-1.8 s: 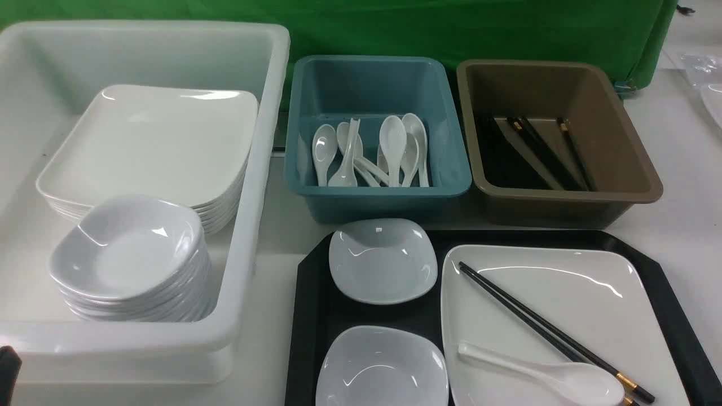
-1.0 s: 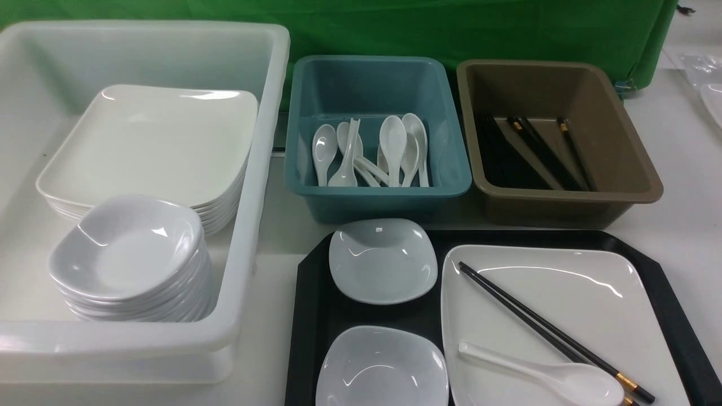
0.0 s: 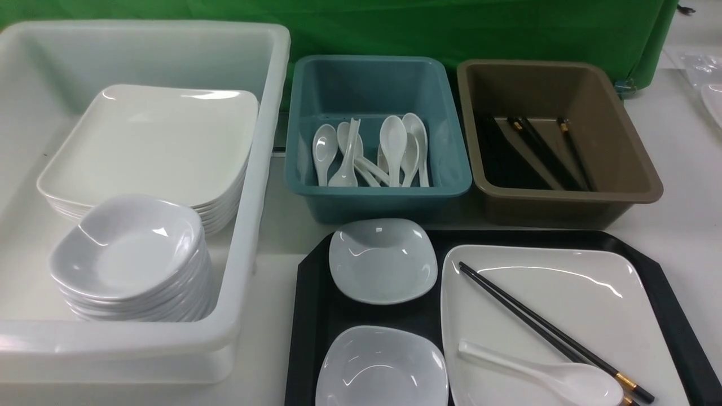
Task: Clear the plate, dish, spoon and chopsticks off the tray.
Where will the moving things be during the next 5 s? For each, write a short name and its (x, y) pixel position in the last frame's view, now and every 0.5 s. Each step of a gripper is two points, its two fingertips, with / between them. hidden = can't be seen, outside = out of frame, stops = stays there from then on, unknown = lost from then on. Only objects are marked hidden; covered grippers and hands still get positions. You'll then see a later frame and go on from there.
white soup spoon: (546, 374) (546, 374) (546, 374) (528, 386) (438, 126) (414, 130) (390, 134) (371, 138) stops
pair of black chopsticks: (556, 335) (556, 335) (556, 335) (556, 335) (556, 335) (556, 335) (556, 335) (556, 335) (555, 329) (558, 279) (566, 95)
robot's left gripper: outside (128, 291)/(128, 291) (127, 322)/(127, 322) (130, 311)/(130, 311) (132, 304)/(133, 304) (132, 307)/(133, 307) (134, 302)/(135, 303) (132, 304)/(133, 304) (133, 304)/(134, 304) (133, 304)/(134, 304) (160, 318)/(161, 319)
robot's right gripper: outside (643, 287)/(653, 279) (482, 338)/(512, 310) (485, 345)/(492, 338) (420, 48)/(427, 45) (372, 46)/(412, 37) (549, 112)/(557, 109) (522, 301)/(564, 276) (507, 317)/(537, 301) (525, 283)/(536, 278) (565, 21)/(577, 20)

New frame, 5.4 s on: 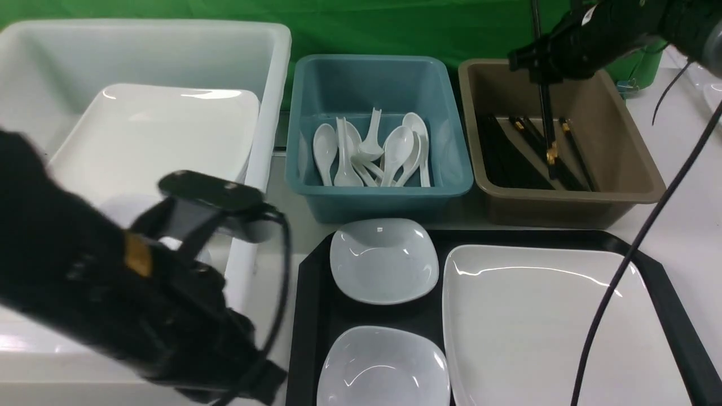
pair of black chopsticks: (544, 81) (537, 114) (529, 147) (528, 153) stops
small white dish: (382, 377) (382, 377) (382, 377) (382, 377) (396, 374) (388, 331) (374, 279) (124, 139) (112, 221) (124, 241) (124, 241)
robot's left gripper: (249, 365)/(249, 366) (339, 315)/(340, 316) (342, 312)/(369, 333) (349, 322)/(390, 355) (355, 344)/(373, 357) (352, 313)/(354, 315) (345, 261)/(347, 262) (27, 135)/(30, 135) (37, 224)/(42, 222) outside/(42, 125) (340, 252)/(343, 254)
robot's right gripper: (534, 56)/(548, 54) (603, 58)/(611, 56) outside outside outside outside outside outside outside stops

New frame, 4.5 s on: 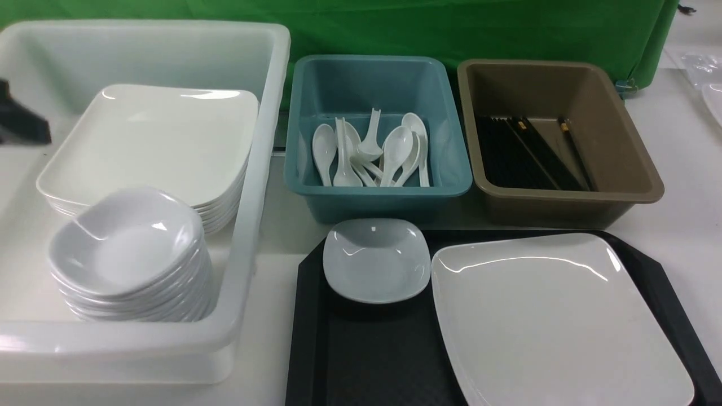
small white dish: (377, 261) (377, 261) (377, 261) (377, 261) (377, 257) (379, 248) (380, 240) (329, 227) (197, 209) (125, 215) (125, 234)
large white square plate: (557, 327) (557, 327) (557, 327) (557, 327) (555, 326) (551, 324) (546, 323) stops
robot's left gripper: outside/(42, 125) (340, 252)/(343, 254) (373, 276)/(393, 308) (384, 285)/(399, 316) (390, 288)/(395, 299) (390, 272)/(391, 273) (416, 260)/(417, 261) (378, 164)/(380, 166) (159, 171)/(161, 172) (158, 206)/(165, 213) (106, 154)/(155, 194)

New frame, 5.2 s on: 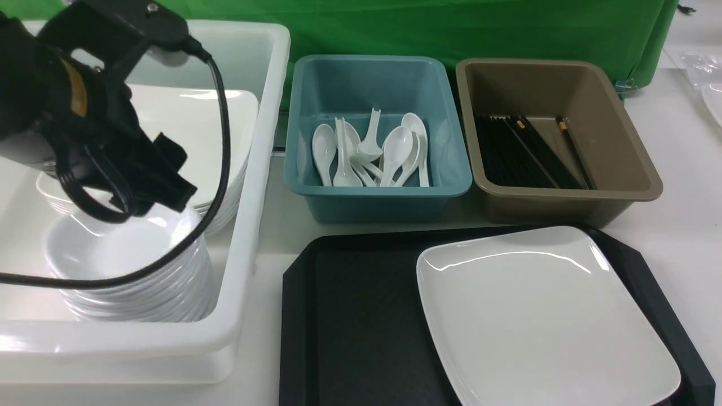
robot's left gripper: (104, 131)/(157, 168) (299, 223)/(303, 224) (393, 267)/(409, 269) (387, 230)/(395, 233) (209, 160)/(210, 160) (117, 259)/(118, 259) (125, 263)/(125, 263) (232, 269)/(233, 269) (408, 254)/(412, 256) (413, 251)/(455, 263) (434, 268)/(469, 275)
robot's right gripper: outside outside outside outside (522, 342)/(550, 314) outside/(461, 375) outside/(457, 383) (541, 263)/(546, 258) outside outside outside

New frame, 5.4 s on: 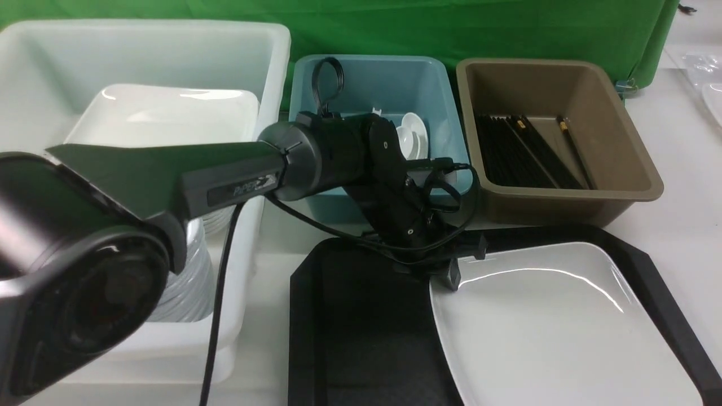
large white square plate: (561, 337) (527, 317) (491, 295) (468, 256) (409, 109) (167, 9) (135, 60) (122, 103) (137, 128) (147, 141) (150, 143)
robot's left gripper: (444, 282)/(454, 284) (443, 224)/(445, 225) (422, 188)/(422, 188) (404, 134)/(406, 134) outside outside outside outside/(1, 104) (31, 151)/(55, 139) outside/(26, 89) outside

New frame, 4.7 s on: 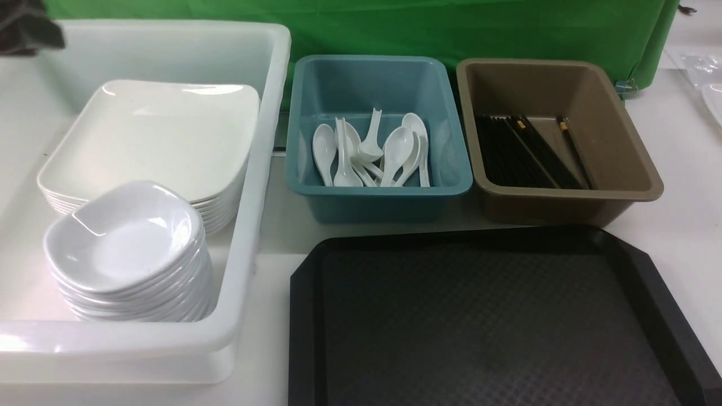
robot's left gripper: (32, 39)/(55, 37) (198, 69)/(198, 69) (50, 342)/(50, 342) (23, 360)/(24, 360) outside (12, 381)/(13, 381) (4, 369)/(5, 369) stops

